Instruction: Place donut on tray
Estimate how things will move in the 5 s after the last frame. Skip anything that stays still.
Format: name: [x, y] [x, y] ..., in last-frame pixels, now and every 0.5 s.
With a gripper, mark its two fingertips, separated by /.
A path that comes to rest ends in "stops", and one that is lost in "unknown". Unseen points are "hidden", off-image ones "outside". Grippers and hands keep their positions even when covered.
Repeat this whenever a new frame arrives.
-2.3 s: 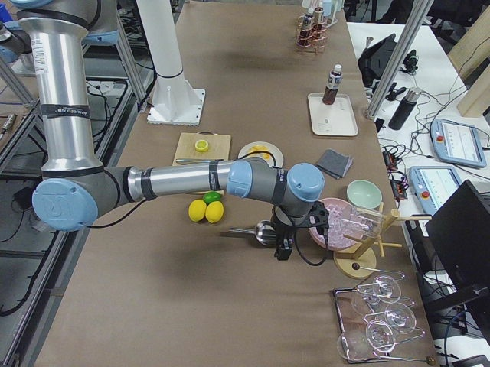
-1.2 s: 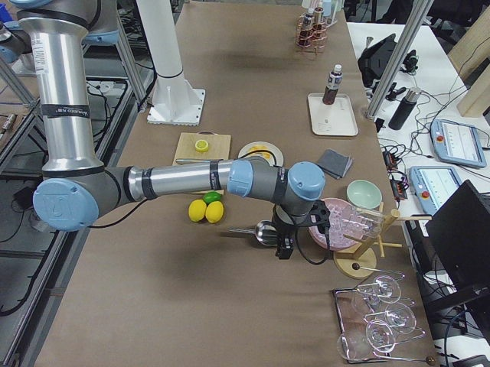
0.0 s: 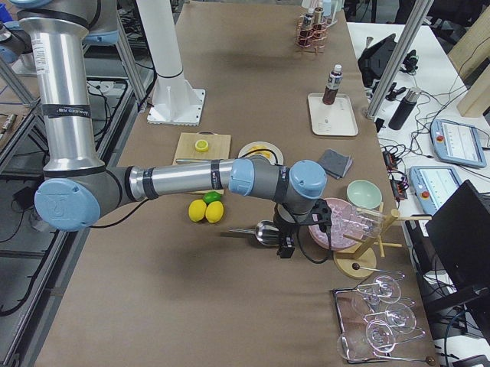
white plate: [261, 160] [261, 160] [261, 160] [261, 160] [261, 160] [261, 160] [261, 160] [261, 160] [262, 156] [264, 149] [266, 142]
black robot gripper: [286, 258]/[286, 252] [286, 246]/[286, 241] [286, 235]/[286, 229] [286, 223]/[286, 218] [283, 207]/[283, 202] [275, 202]/[276, 197] [270, 196]/[271, 190] [266, 188]/[267, 184] [265, 181]/[265, 177] [266, 174]/[267, 169] [267, 167]/[268, 162]

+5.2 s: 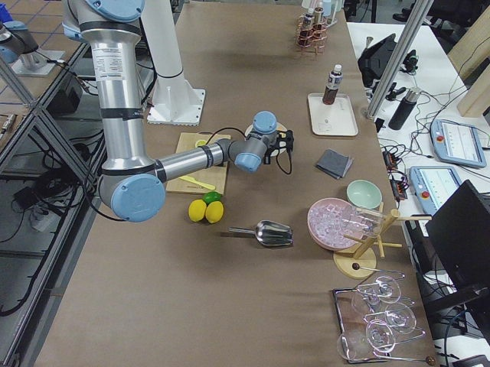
white plate: [266, 139] [299, 116] [317, 110] [327, 114] [332, 116] stops
black robot gripper: [267, 164]/[268, 159] [297, 138]/[298, 134] [315, 129]/[316, 125] [326, 128]/[327, 124] [331, 127]/[332, 123] [331, 128]/[332, 124] [327, 135]/[327, 131] [313, 149]/[313, 144] [298, 162]/[299, 157] [289, 186]/[289, 181] [284, 222]/[285, 217]

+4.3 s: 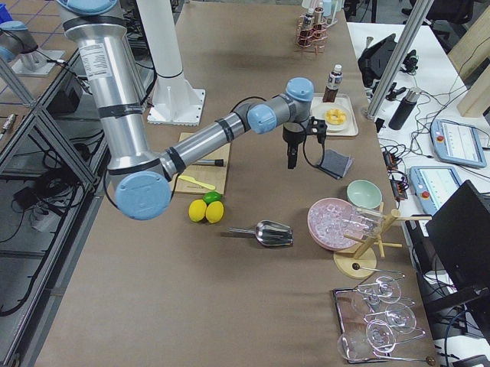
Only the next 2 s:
black robot gripper: [291, 169]/[292, 164] [286, 205]/[287, 200] [282, 241]/[282, 236] [279, 266]/[279, 260] [279, 267]/[279, 261]

